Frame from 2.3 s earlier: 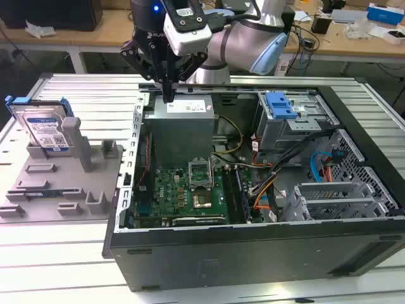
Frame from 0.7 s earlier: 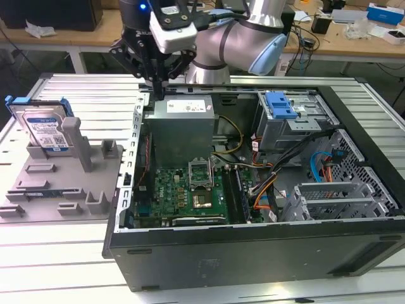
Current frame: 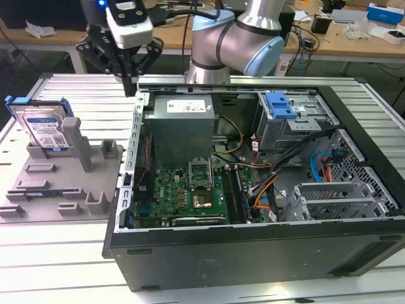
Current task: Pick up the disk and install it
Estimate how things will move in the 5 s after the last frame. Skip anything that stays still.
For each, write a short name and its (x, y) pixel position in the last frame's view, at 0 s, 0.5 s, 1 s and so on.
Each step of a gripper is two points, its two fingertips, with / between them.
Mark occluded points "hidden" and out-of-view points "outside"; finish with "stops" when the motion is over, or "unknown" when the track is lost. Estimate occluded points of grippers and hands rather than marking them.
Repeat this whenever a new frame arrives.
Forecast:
gripper: (127, 93)/(127, 93) (109, 90)/(109, 90) (96, 87)/(96, 87) (85, 84)/(84, 84) (72, 81)/(71, 81) (60, 78)/(59, 78) (52, 76)/(52, 76) (51, 75)/(51, 75) stops

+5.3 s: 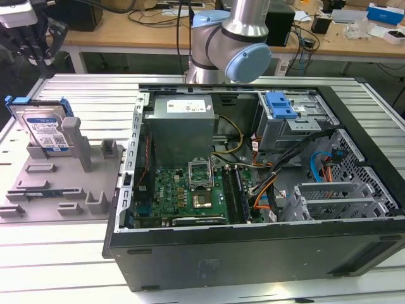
gripper: (49, 75)/(49, 75) (48, 75)/(48, 75) (48, 76)/(47, 76) (51, 75)/(43, 77) (57, 73)/(35, 78) (56, 73)/(35, 79) (56, 73)/(35, 80) (54, 73)/(35, 81) (52, 74)/(35, 83) (52, 75)/(35, 84) (51, 76)/(38, 86)

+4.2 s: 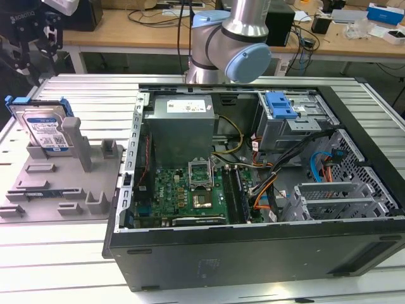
gripper: (52, 74)/(35, 84) (51, 75)/(36, 85) (52, 76)/(39, 87) (52, 77)/(41, 88) (52, 77)/(42, 88) (52, 77)/(42, 88) (52, 77)/(43, 88) (50, 77)/(41, 88) (44, 77)/(34, 88) (39, 78)/(30, 89) (33, 80)/(24, 91)

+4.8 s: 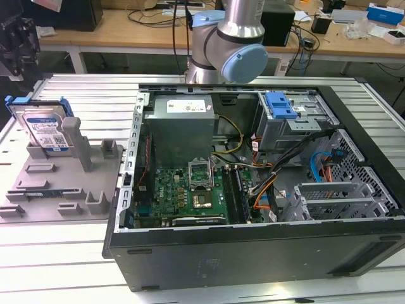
gripper: (36, 79)/(27, 90) (30, 81)/(21, 92) (27, 84)/(18, 94) (26, 86)/(17, 97) (26, 88)/(18, 99) (26, 91)/(17, 102) (25, 94)/(17, 105) (26, 96)/(18, 108) (27, 98)/(19, 110) (28, 100)/(20, 111) (29, 102)/(21, 113)

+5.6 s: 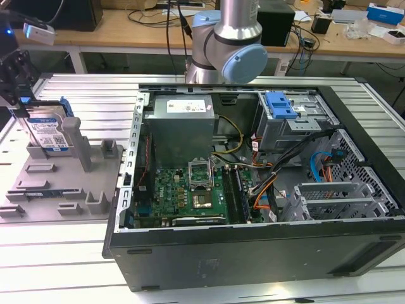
hard disk in blue caddy: (44, 127) (44, 127) (44, 127) (44, 127) (44, 127) (44, 127) (44, 127) (44, 127) (44, 127) (43, 122) (38, 112)
gripper: (31, 105)/(23, 116) (32, 106)/(24, 118) (32, 108)/(25, 119) (33, 108)/(25, 120) (33, 111)/(27, 120) (33, 111)/(27, 120) (33, 112)/(27, 120) (33, 112)/(27, 120) (32, 111)/(27, 119) (29, 105)/(23, 113) (24, 95)/(18, 103)

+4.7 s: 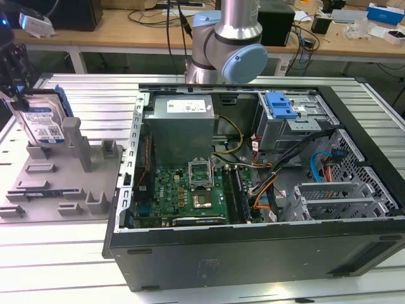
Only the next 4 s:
hard disk in blue caddy: (40, 118) (36, 108) (31, 95) (25, 80) (18, 66) (14, 57) (12, 52) (23, 53) (35, 55)
gripper: (27, 102)/(22, 109) (21, 89)/(14, 97) (13, 75)/(6, 82) (6, 62)/outside outside outside outside outside (11, 32)/(3, 39)

